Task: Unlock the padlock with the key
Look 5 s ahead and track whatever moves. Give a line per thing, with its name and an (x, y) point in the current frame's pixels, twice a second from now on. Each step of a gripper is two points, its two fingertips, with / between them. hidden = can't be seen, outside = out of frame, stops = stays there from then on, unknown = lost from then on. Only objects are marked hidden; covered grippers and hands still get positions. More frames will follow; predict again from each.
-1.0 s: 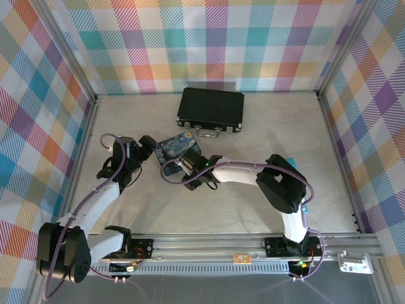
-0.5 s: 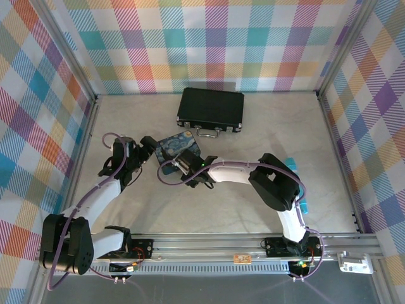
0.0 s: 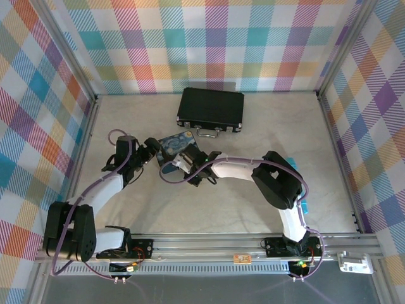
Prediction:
blue Starry Night tin box: (178, 152) (175, 151) (177, 151) (177, 151) (177, 151) (177, 151) (176, 151) (174, 151) (173, 150) (169, 152) (165, 154)
robot's left gripper: (143, 157)/(155, 144) (152, 155)/(164, 146) (157, 152)/(168, 144) (157, 149)/(167, 140) (157, 153)/(169, 143) (146, 153)/(156, 141) (160, 166)/(164, 159) (166, 164)/(168, 161) (168, 161)/(168, 161) (162, 164)/(162, 164) (155, 167)/(155, 167)
robot's right gripper: (190, 176)/(191, 174) (183, 172)/(184, 170) (180, 175)/(180, 173) (178, 173)/(178, 172) (179, 173)/(179, 172) (176, 171)/(176, 169) (175, 171)/(176, 170) (175, 171)/(176, 170) (174, 172)/(178, 166) (178, 159)/(185, 153) (183, 157)/(197, 152)

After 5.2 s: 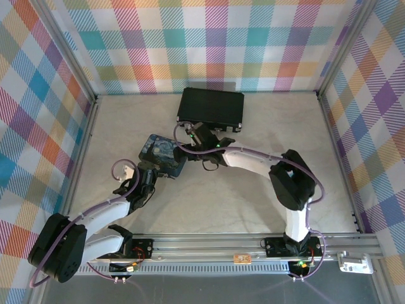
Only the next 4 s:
small black padlock with key: (165, 175) (175, 173) (185, 170) (200, 170) (223, 172) (242, 173) stops
robot's left gripper: (151, 171)/(151, 171) (145, 172)/(145, 172) (157, 170)/(157, 170) (220, 162)/(220, 162) (239, 166)/(239, 166) (218, 158)/(238, 156) (159, 133)/(182, 130) (113, 155)/(136, 149) (117, 149)/(138, 143)
robot's right gripper: (177, 155)/(196, 151) (171, 152)/(189, 154) (194, 139)/(212, 139) (248, 146)/(269, 149) (262, 147)/(283, 151) (270, 145)/(292, 148) (270, 149)/(292, 150) (270, 144)/(291, 146) (270, 144)/(291, 145)

